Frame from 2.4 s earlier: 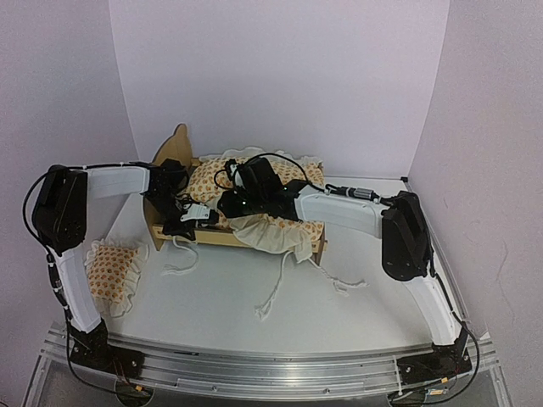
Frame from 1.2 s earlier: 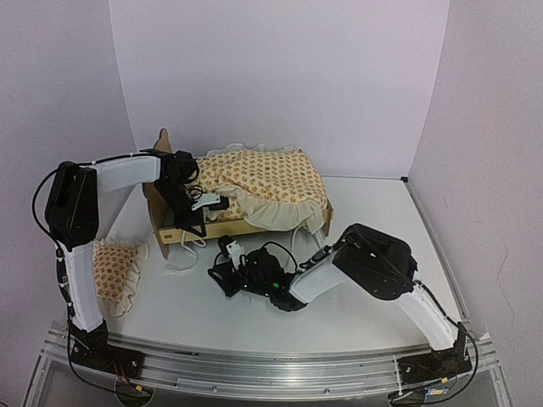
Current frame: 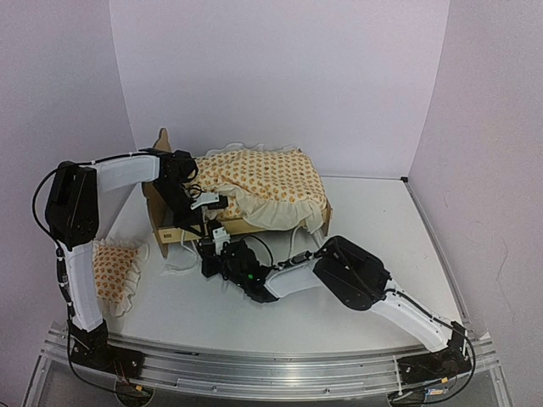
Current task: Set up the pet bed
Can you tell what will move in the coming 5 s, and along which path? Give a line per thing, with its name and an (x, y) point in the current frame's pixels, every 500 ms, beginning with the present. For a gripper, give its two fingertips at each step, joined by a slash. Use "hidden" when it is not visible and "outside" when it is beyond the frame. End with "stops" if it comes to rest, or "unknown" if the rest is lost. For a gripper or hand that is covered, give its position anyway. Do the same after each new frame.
white tasseled tie cord: (192, 254) (198, 256) (198, 259) (199, 260) (199, 260) (199, 260) (199, 260) (202, 260) (196, 269) (204, 261) (213, 265)
robot's left gripper: (203, 232)/(203, 234) (200, 231)/(201, 233) (197, 207)/(199, 219) (170, 268)/(168, 285) (175, 268)/(175, 285) (178, 273)/(178, 274) (177, 265)/(177, 265) (211, 247)/(211, 247) (222, 258)/(222, 269) (186, 215)/(192, 226) (185, 239)/(179, 262)
robot's right gripper: (201, 247)/(202, 247) (215, 277)/(216, 277) (205, 271)/(205, 271) (214, 270)/(215, 270) (234, 290)/(246, 288) (225, 304)/(234, 294) (229, 303)/(230, 301) (201, 326)/(201, 326) (186, 300)/(187, 299) (191, 274)/(191, 273) (213, 239)/(214, 239)

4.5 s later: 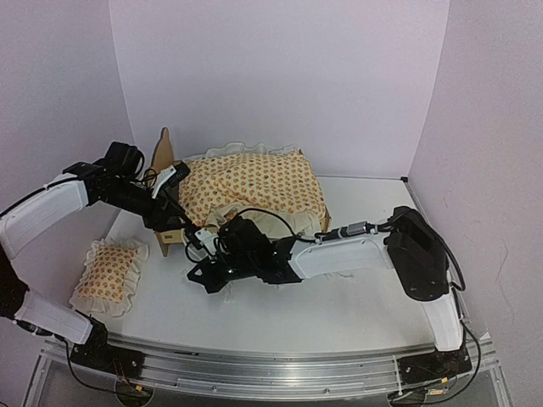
white tasseled tie cord: (204, 261) (213, 265) (216, 265) (216, 265) (213, 262) (207, 261) (202, 262) stops
robot's left gripper: (186, 215)/(192, 226) (185, 239)/(179, 262) (193, 242)/(185, 255) (191, 239)/(190, 241) (185, 233)/(185, 234) (185, 244)/(185, 244) (188, 238)/(187, 239) (177, 247)/(174, 258) (167, 263)/(166, 278) (172, 255)/(172, 266) (174, 259)/(174, 262)
robot's right gripper: (191, 274)/(191, 273) (213, 239)/(214, 239) (211, 243)/(211, 243) (209, 244)/(209, 244) (196, 237)/(197, 237) (195, 231)/(195, 231) (186, 256)/(186, 256) (191, 267)/(192, 267) stops

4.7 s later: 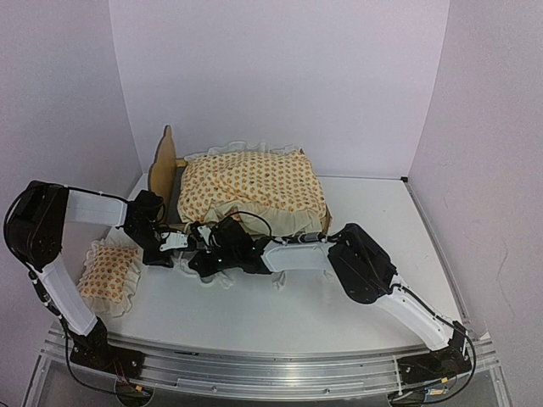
small patterned ruffled pillow: (109, 276) (109, 276) (109, 276) (109, 276) (109, 276) (109, 276) (109, 276) (108, 276) (105, 278) (101, 282) (100, 284)
white tasseled tie cord: (200, 263) (201, 261) (201, 259) (201, 258) (201, 255) (200, 254) (199, 254) (186, 247) (179, 232) (181, 216) (193, 210)
robot's left gripper: (172, 256)/(172, 267) (176, 265)/(176, 266) (175, 267)/(175, 267) (178, 248)/(177, 259) (179, 250)/(178, 261) (178, 254)/(178, 255) (177, 254)/(177, 255) (157, 258)/(157, 258) (132, 253)/(132, 254) (131, 271)/(131, 272) (137, 280)/(137, 281)
robot's right gripper: (191, 266)/(191, 265) (191, 266)/(191, 265) (190, 261)/(197, 258) (199, 265)/(208, 260) (206, 264)/(216, 259) (217, 265)/(230, 259) (215, 278)/(228, 270) (224, 268)/(224, 268) (213, 146)/(214, 146) (221, 123)/(221, 123) (266, 129)/(266, 129)

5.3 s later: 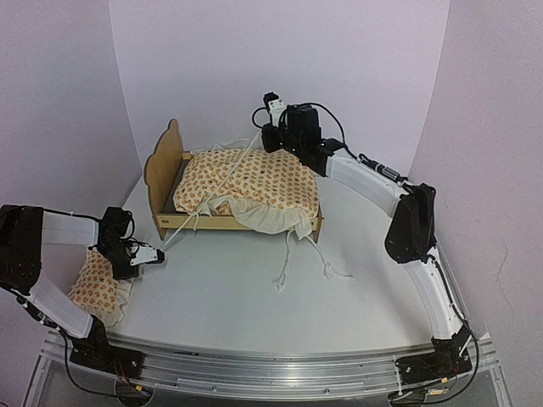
large patterned ruffled cushion: (249, 184) (249, 184) (249, 184) (247, 183) (244, 181) (243, 183) (243, 186) (243, 186) (243, 186) (238, 189) (235, 192)
white tasseled tie cord: (200, 208) (184, 239) (179, 257) (180, 255) (180, 251) (180, 253) (179, 256) (179, 258) (179, 256) (173, 261) (172, 265)
robot's left gripper: (135, 272)/(135, 272) (144, 243)/(146, 256) (176, 189)/(182, 204) (183, 196)/(193, 211) (187, 191)/(187, 191) (173, 191)/(173, 191) (182, 191)/(183, 204) (189, 212)/(184, 234) (185, 213)/(185, 214) (160, 229)/(160, 229) (159, 222)/(156, 237)
robot's right gripper: (265, 128)/(266, 128) (174, 244)/(182, 229) (279, 196)/(300, 193) (290, 204)/(307, 205) (302, 201)/(303, 201) (295, 191)/(296, 191) (294, 196)/(295, 196) (293, 196)/(294, 196) (295, 197)/(295, 197) (297, 200)/(298, 200) (295, 199)/(309, 197)

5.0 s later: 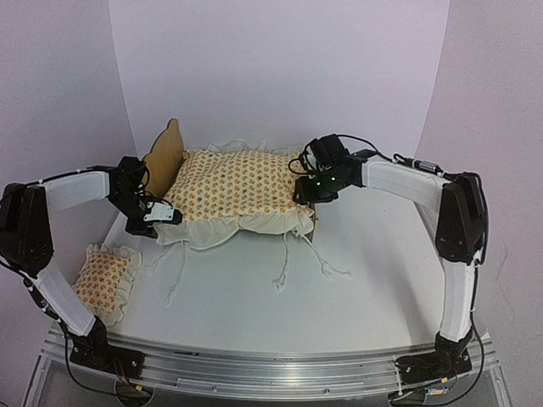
wooden pet bed frame: (228, 188) (228, 188) (227, 188) (224, 188) (222, 191) (218, 197) stops
robot's left gripper: (159, 222)/(156, 237) (168, 193)/(169, 213) (184, 214)/(184, 224) (179, 215)/(179, 217) (178, 215)/(178, 217) (175, 229)/(175, 231) (169, 214)/(167, 233) (157, 232)/(164, 250) (137, 249)/(157, 267) (159, 254)/(160, 255) (145, 226)/(146, 227)
robot's right gripper: (295, 199)/(309, 197) (310, 190)/(321, 191) (300, 218)/(308, 219) (310, 208)/(310, 208) (310, 207)/(310, 207) (312, 236)/(312, 236) (309, 230)/(324, 228) (260, 236)/(291, 237) (256, 240)/(282, 247) (266, 233)/(267, 233) (275, 220)/(276, 220)

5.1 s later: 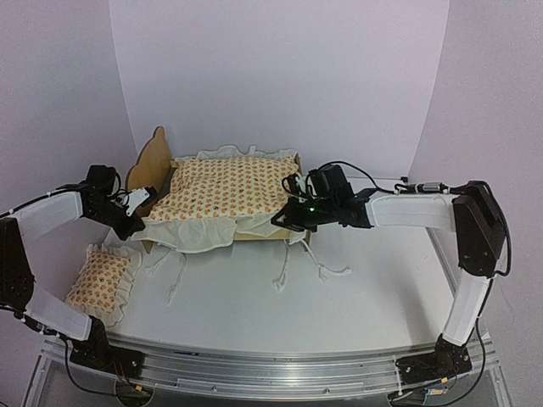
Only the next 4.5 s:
small patterned ruffled pillow: (102, 284) (102, 284) (102, 285) (101, 282) (110, 255) (146, 175) (173, 136) (178, 169) (177, 175) (177, 181)
robot's left gripper: (142, 227)/(142, 227) (133, 229)/(133, 230) (122, 235)/(131, 248) (97, 268)/(113, 283) (104, 266)/(105, 267) (90, 126)/(91, 126) (189, 132)/(190, 132) (178, 169)/(182, 169) (171, 156)/(191, 165) (77, 138)/(105, 139)
robot's right gripper: (275, 221)/(275, 221) (278, 232)/(279, 232) (277, 240)/(294, 245) (273, 234)/(291, 236) (271, 236)/(290, 236) (267, 224)/(286, 223) (271, 220)/(291, 221) (272, 220)/(293, 222) (276, 217)/(297, 219) (382, 184)/(406, 195)

